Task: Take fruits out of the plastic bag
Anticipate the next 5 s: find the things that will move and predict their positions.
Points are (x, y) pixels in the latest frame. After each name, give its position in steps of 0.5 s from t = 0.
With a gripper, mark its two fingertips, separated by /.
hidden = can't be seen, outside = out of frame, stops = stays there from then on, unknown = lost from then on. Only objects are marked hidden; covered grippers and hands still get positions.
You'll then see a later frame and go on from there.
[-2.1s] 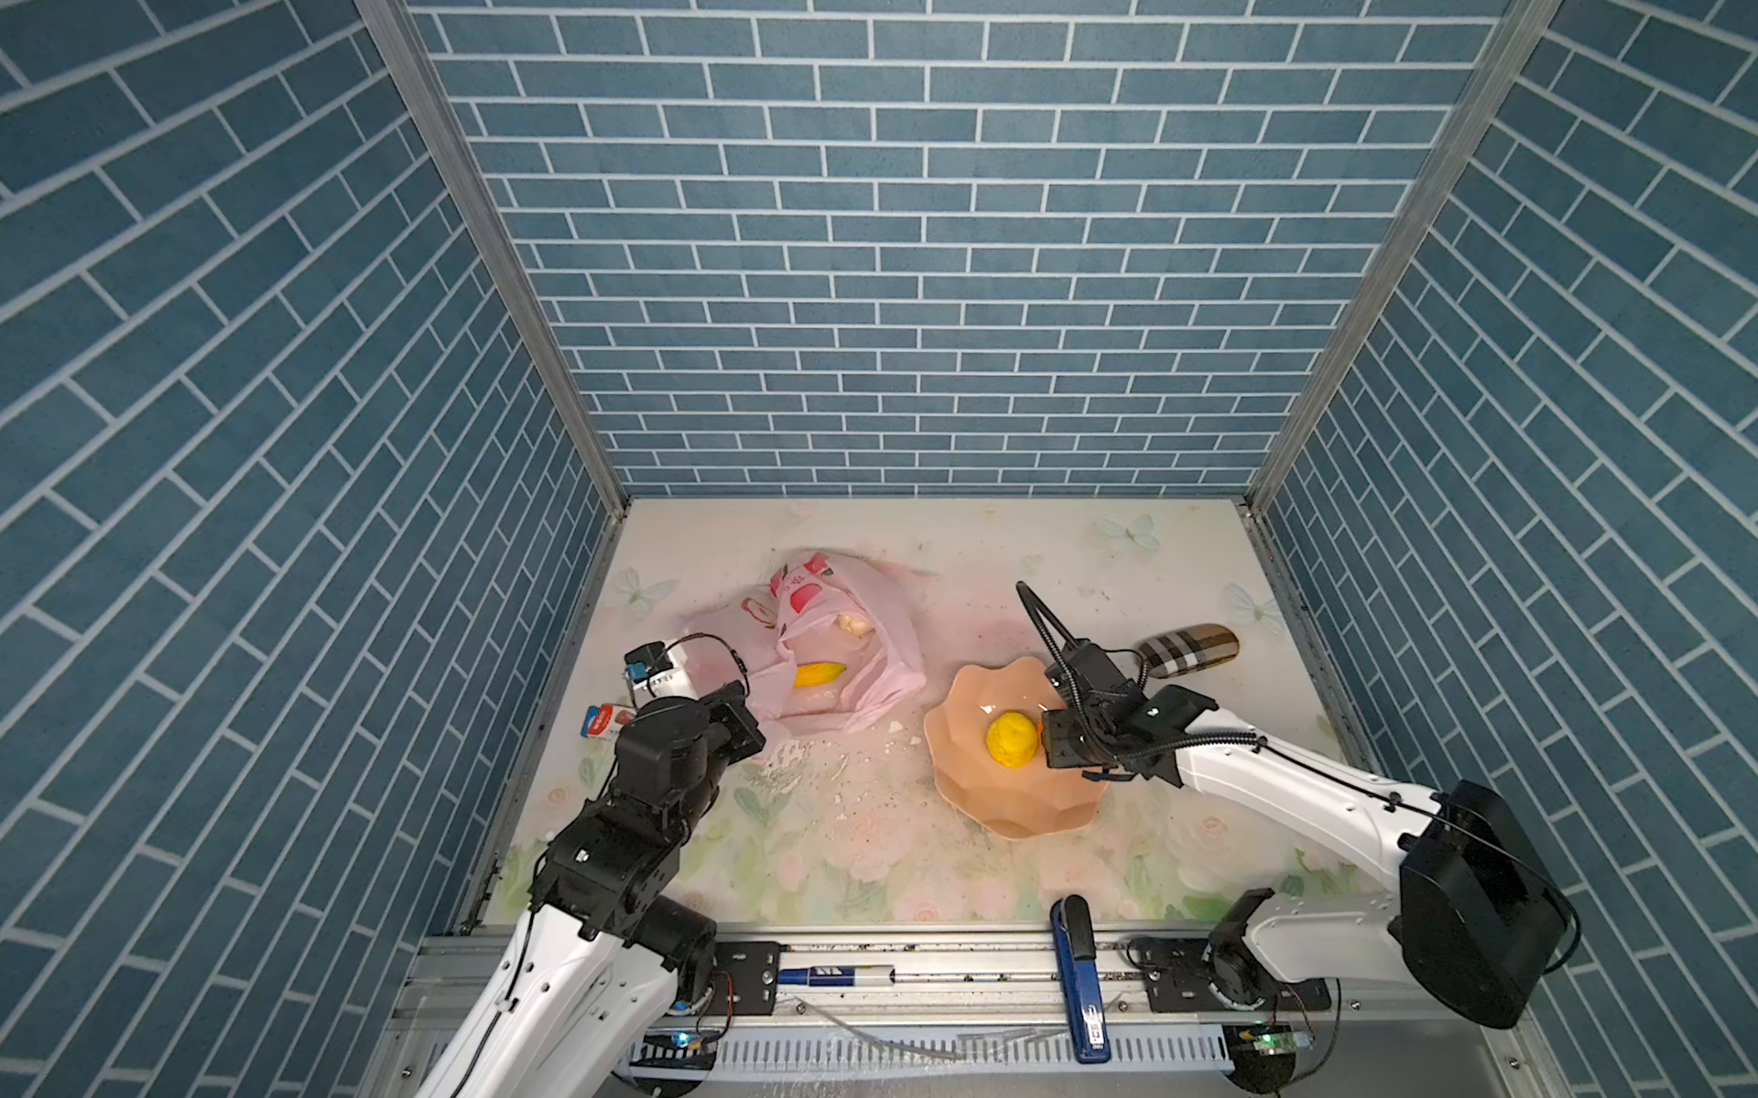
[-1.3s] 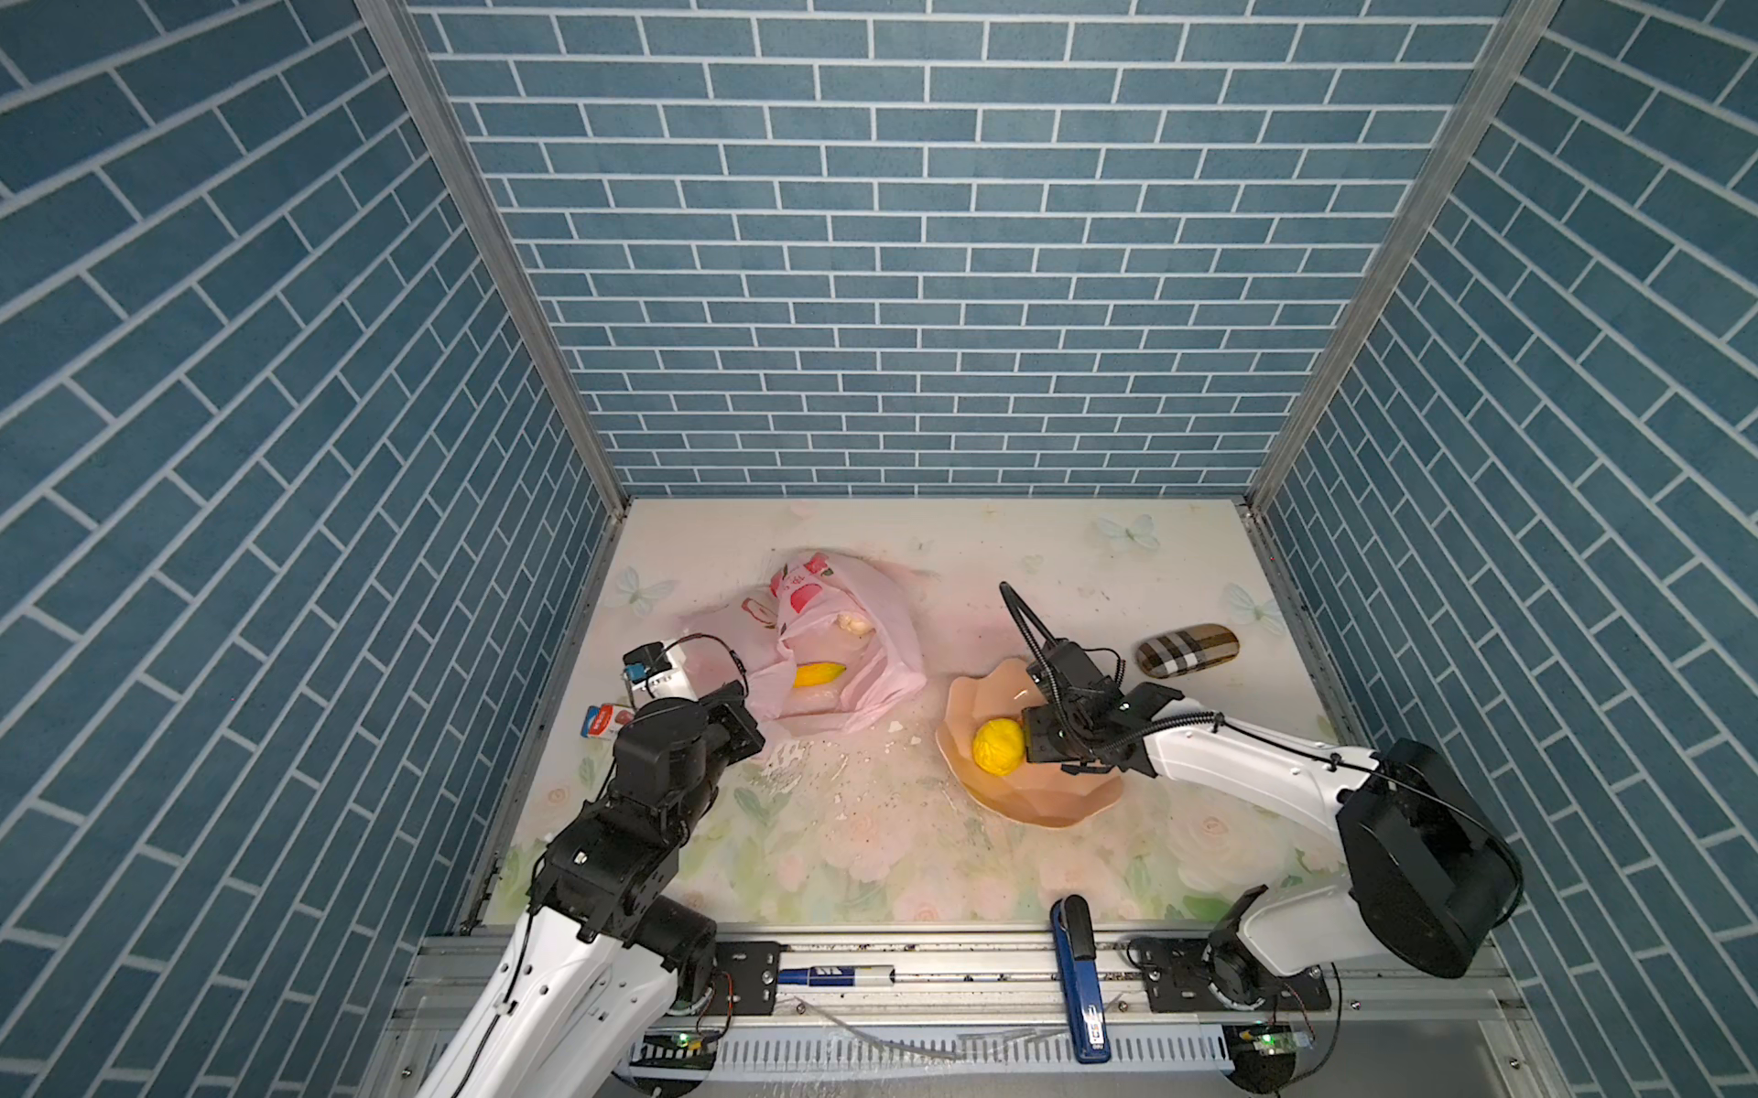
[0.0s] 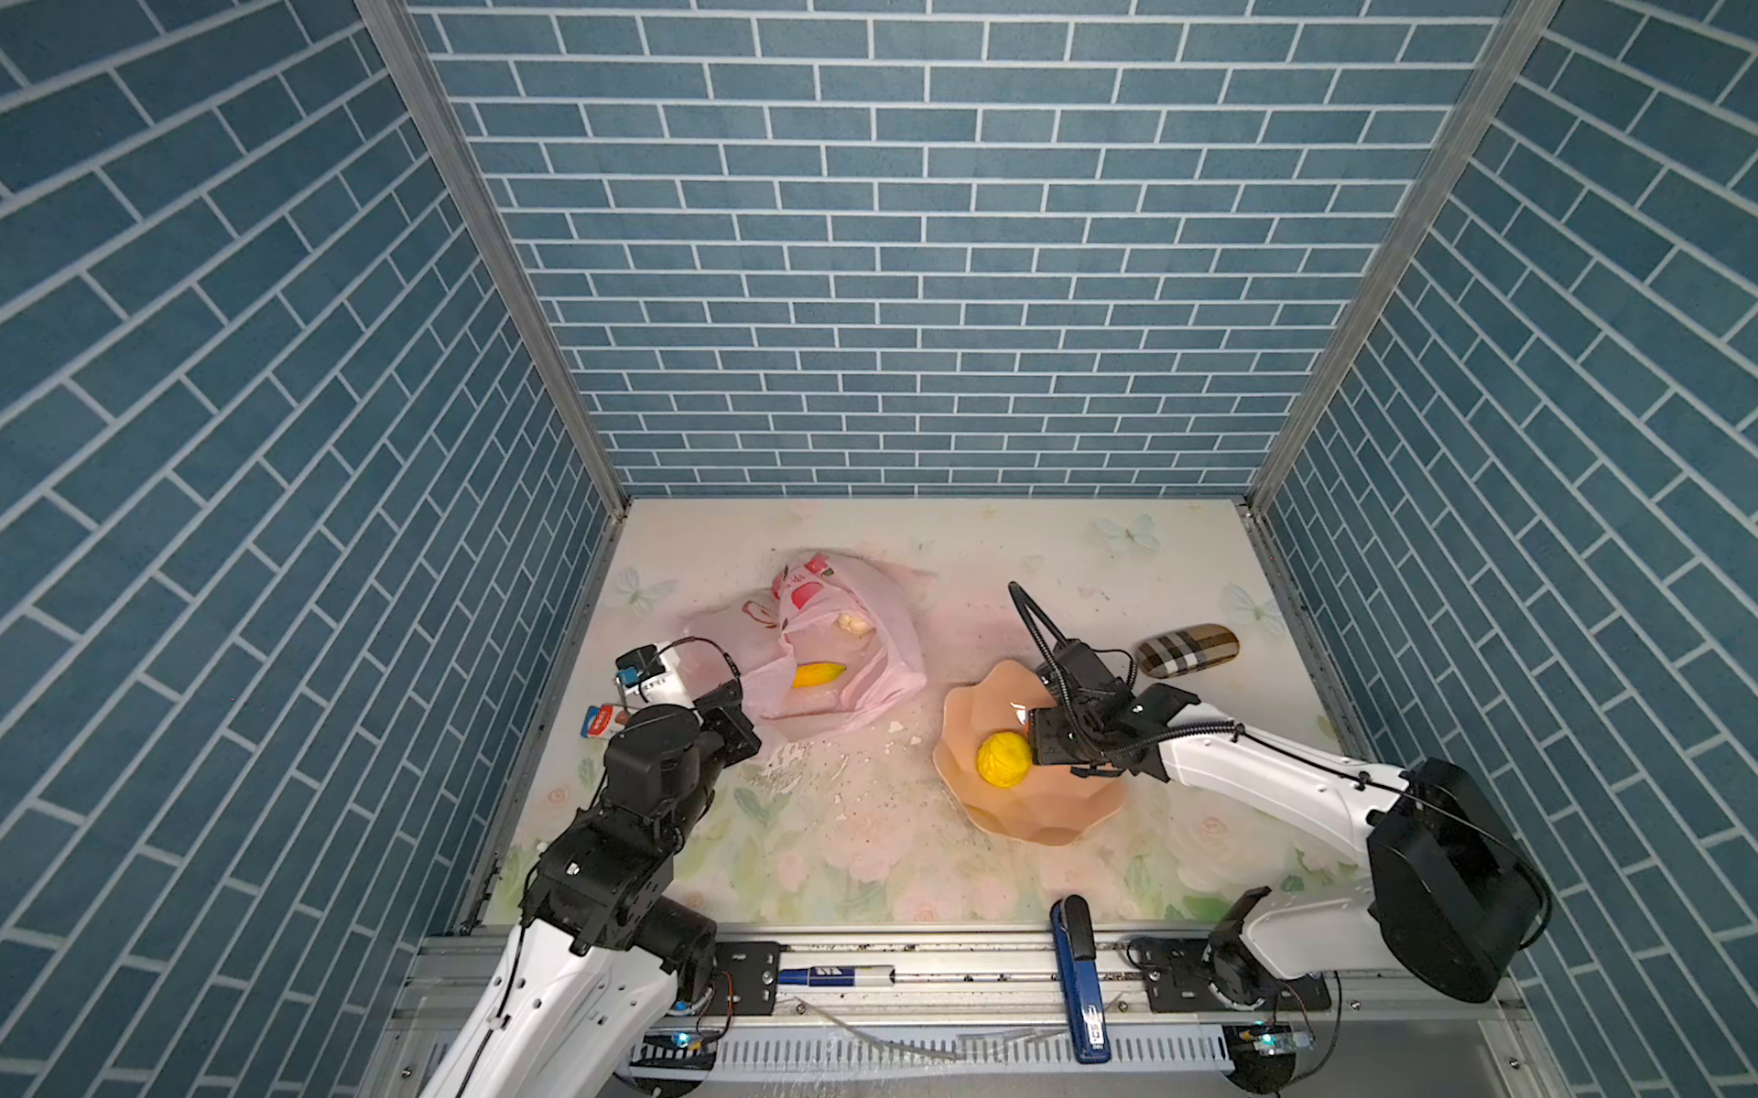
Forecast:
robot's left gripper: (736, 685)/(737, 684) (735, 685)/(736, 684) (734, 685)/(735, 685) (733, 689)/(734, 689) (726, 709)/(727, 708) (716, 735)/(716, 735) stops
robot's right gripper: (1032, 737)/(1075, 736) (1033, 742)/(1077, 740) (1033, 745)/(1081, 743) (1033, 721)/(1082, 719) (928, 676)/(965, 663) (815, 685)/(842, 670) (815, 701)/(842, 686) (826, 663)/(856, 649) (819, 655)/(847, 640) (807, 689)/(830, 666) (802, 693)/(825, 665)

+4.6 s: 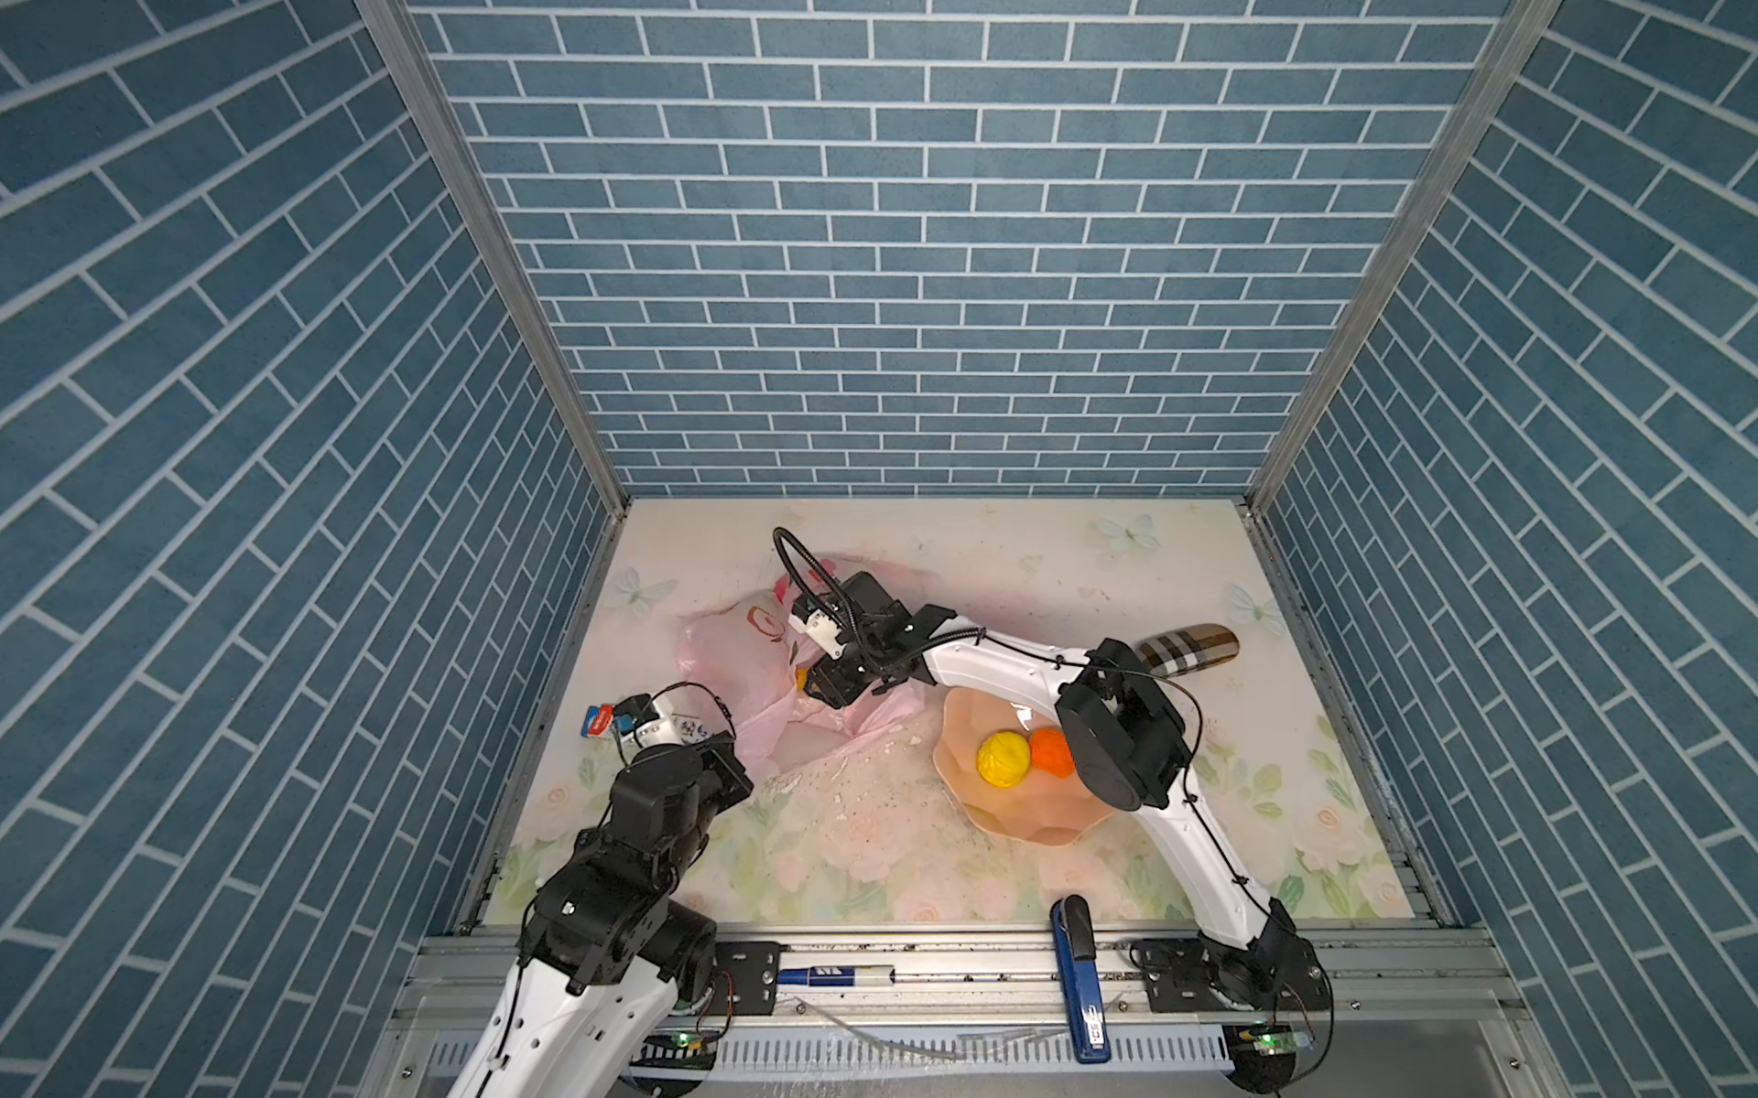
yellow banana: (808, 675) hidden hidden hidden hidden (808, 685) (815, 695) (825, 713) (826, 720) (822, 727) (836, 704)
robot's left gripper: (730, 736)/(730, 736) (728, 738)/(729, 738) (727, 741)/(727, 741) (728, 743)/(729, 743) (730, 737)/(730, 737) (729, 723)/(729, 722) (730, 710)/(731, 709) (738, 696)/(739, 696) stops
robot's right gripper: (805, 691)/(828, 668) (802, 694)/(825, 666) (794, 691)/(817, 664) (795, 692)/(810, 672) (797, 696)/(805, 686) (805, 709)/(813, 699) (826, 717)/(834, 706) (857, 742)/(865, 730) (868, 754)/(875, 742) stops

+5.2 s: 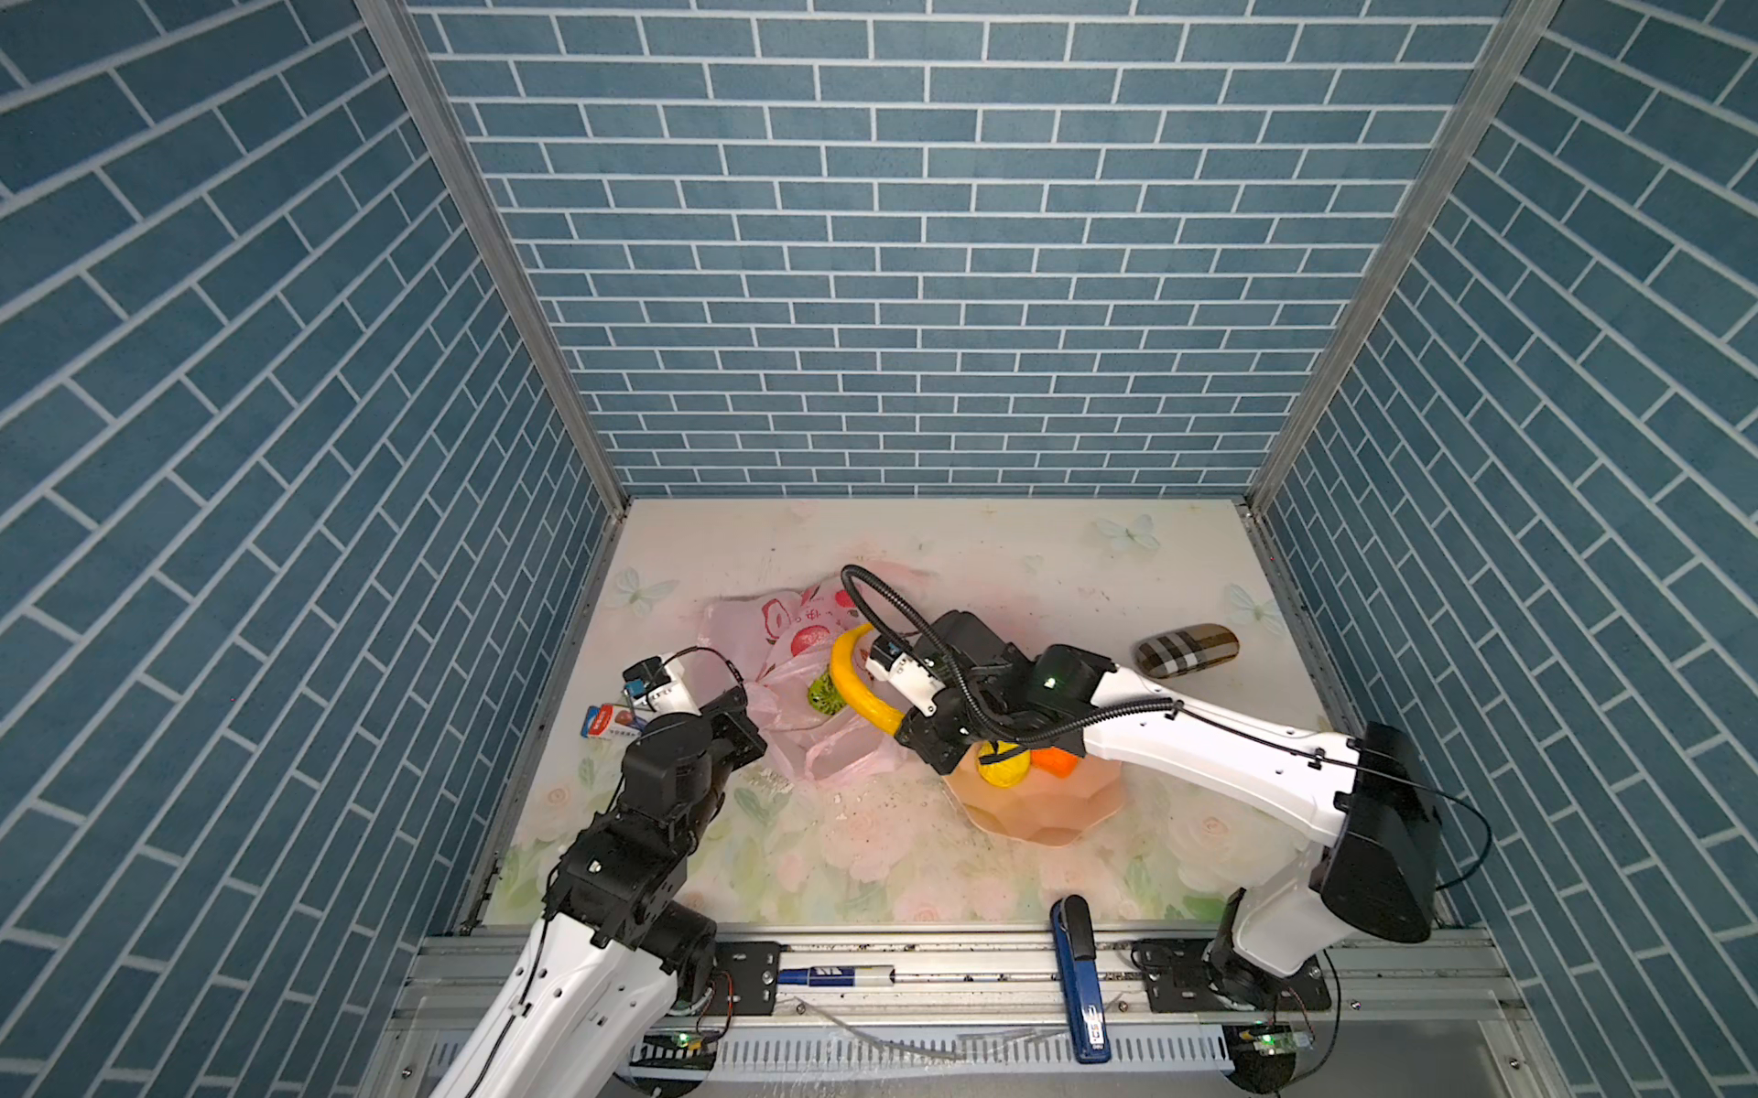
yellow banana: (860, 689) (978, 673) (984, 722) (988, 749) (991, 757) (992, 761) (992, 768) stops
robot's right gripper: (898, 739)/(908, 726) (976, 730)/(992, 725) (993, 780)/(1009, 774) (1004, 819)/(1018, 811) (1002, 822)/(1016, 815) (997, 829)/(1021, 815) (1002, 829)/(1035, 809) (950, 752)/(984, 729) (831, 702)/(857, 685) (807, 712)/(834, 695) (813, 690)/(846, 673)

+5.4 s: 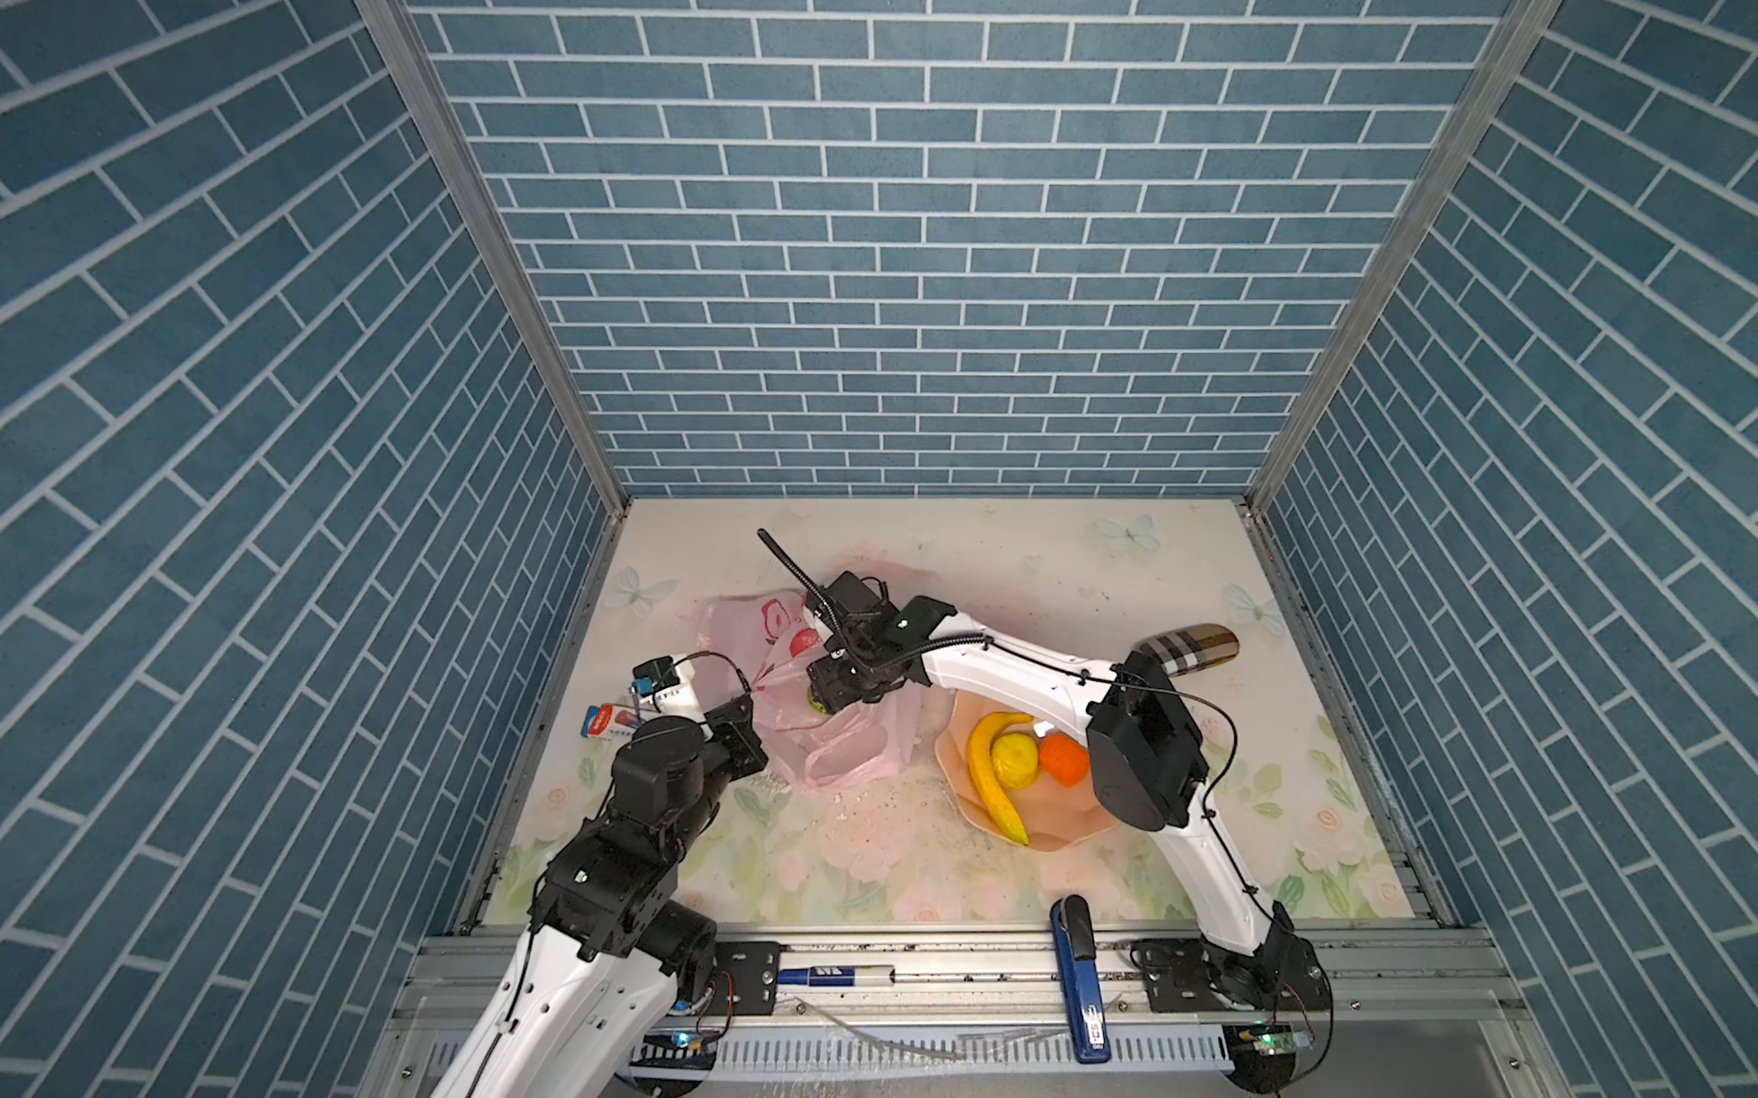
green bumpy fruit: (830, 692) (830, 692) (819, 691) (805, 689) (802, 684) hidden hidden (808, 689) (816, 694) (869, 691) (961, 686)
robot's right gripper: (813, 696)/(846, 678) (805, 686)/(839, 668) (805, 692)/(838, 674) (800, 697)/(834, 678) (776, 693)/(816, 673) (775, 696)/(818, 680) (781, 687)/(815, 675) (795, 705)/(828, 690) (799, 720)/(830, 700) (864, 716)/(896, 696) (956, 708)/(992, 695)

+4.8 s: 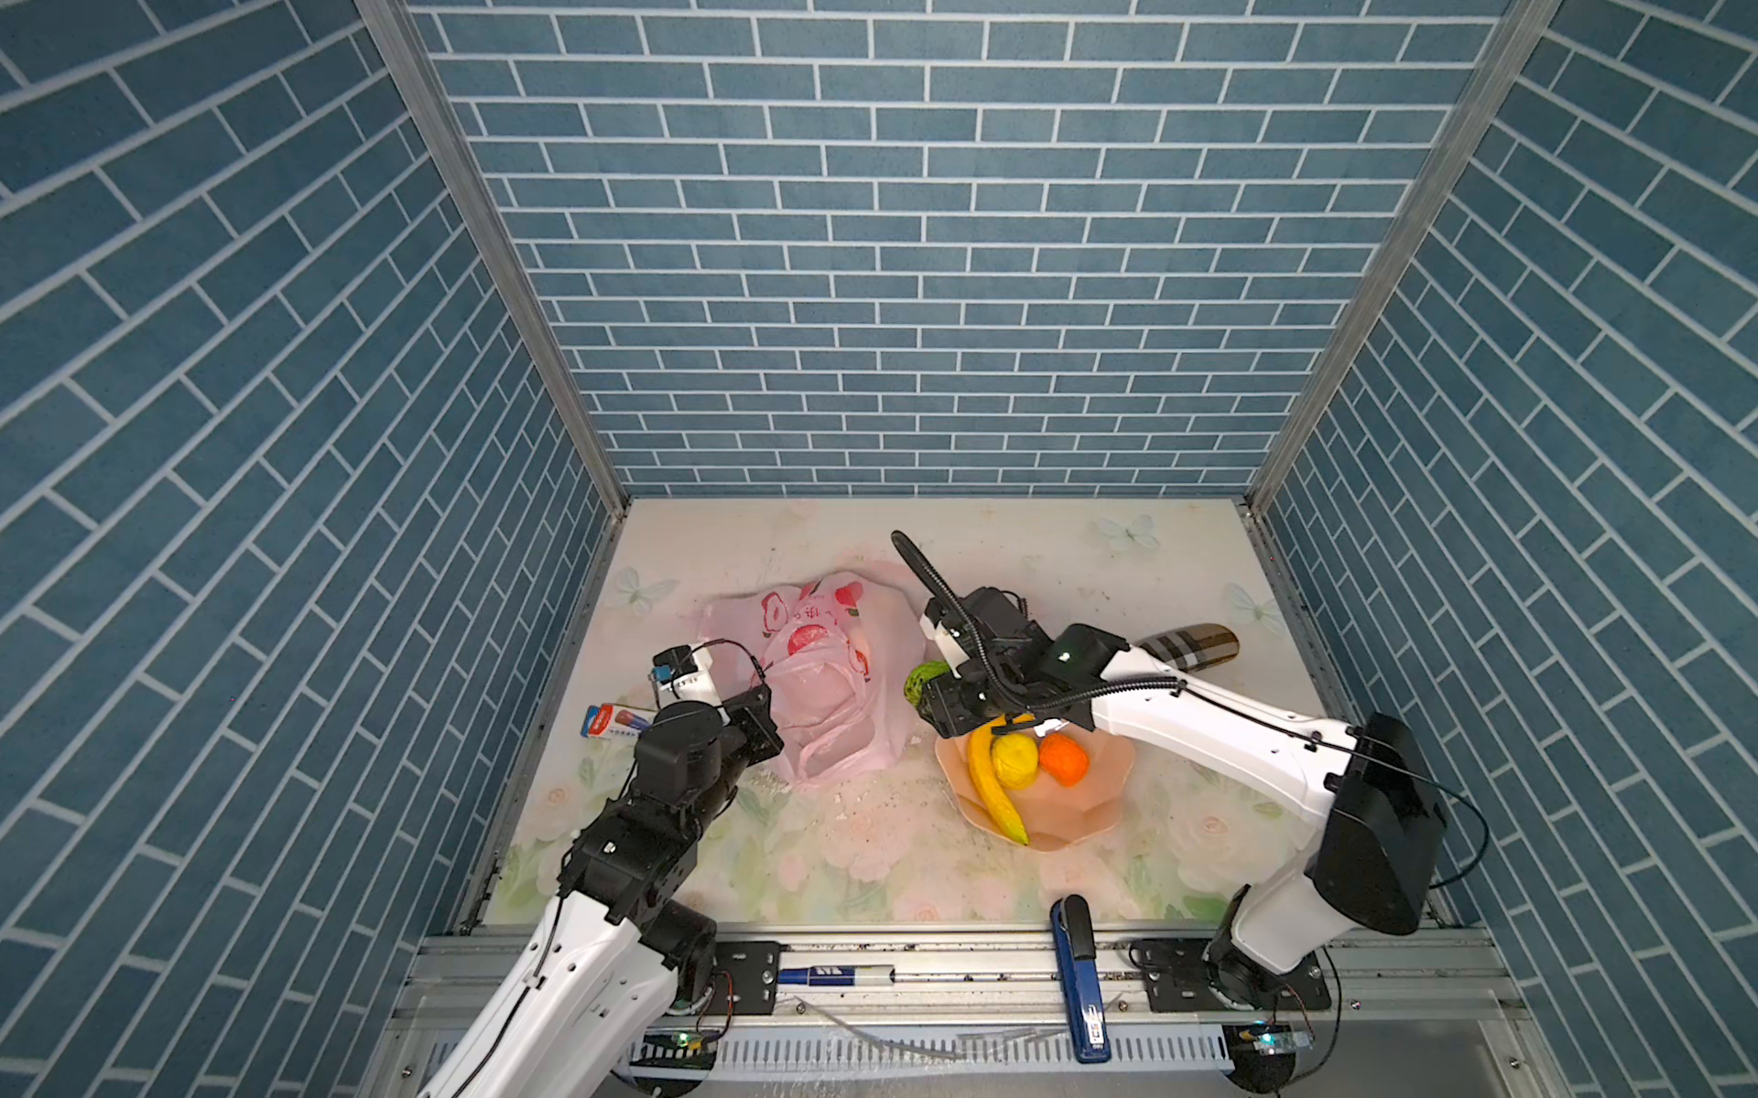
green bumpy fruit: (928, 686) (996, 690) (1027, 700) (1036, 709) stops
robot's right gripper: (921, 711)/(956, 695) (990, 704)/(1028, 694) (1021, 721)/(1059, 716) (1023, 722)/(1060, 719) (1022, 725)/(1059, 722) (1019, 726)/(1062, 722) (1020, 719)/(1068, 716) (1022, 708)/(1069, 704) (931, 649)/(965, 640) (822, 681)/(843, 671) (808, 695)/(827, 688)

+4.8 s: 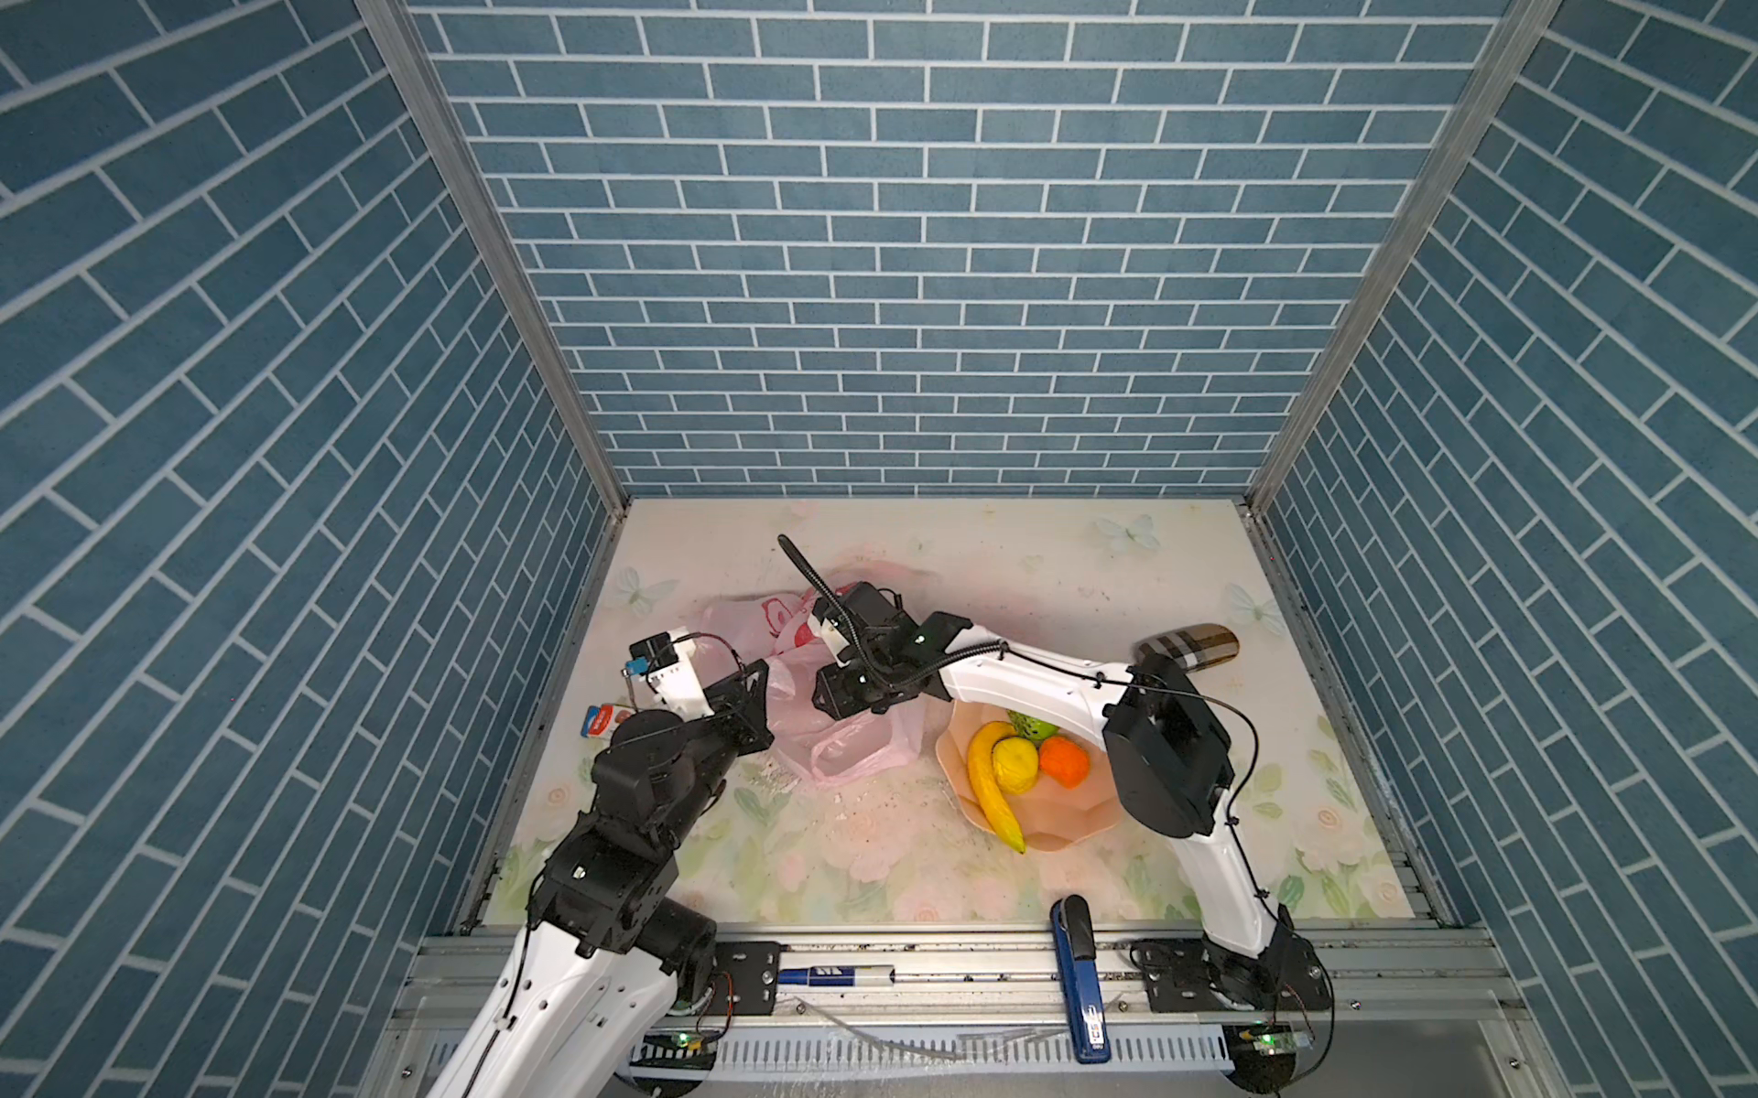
robot's left gripper: (764, 664)/(765, 664) (759, 674)/(760, 674) (757, 685)/(758, 684) (754, 694)/(754, 694) (757, 689)/(757, 689) (757, 687)/(758, 687) (758, 682)/(759, 682) (759, 684)/(760, 684) (759, 700)/(760, 700) stops
robot's right gripper: (814, 701)/(834, 694) (815, 669)/(838, 663) (843, 618)/(869, 611) (868, 589)/(896, 579) (862, 597)/(891, 584) (877, 641)/(910, 625) (876, 675)/(907, 657) (867, 708)/(899, 689) (851, 724)/(884, 714) (849, 721)/(882, 715) (861, 699)/(876, 697)

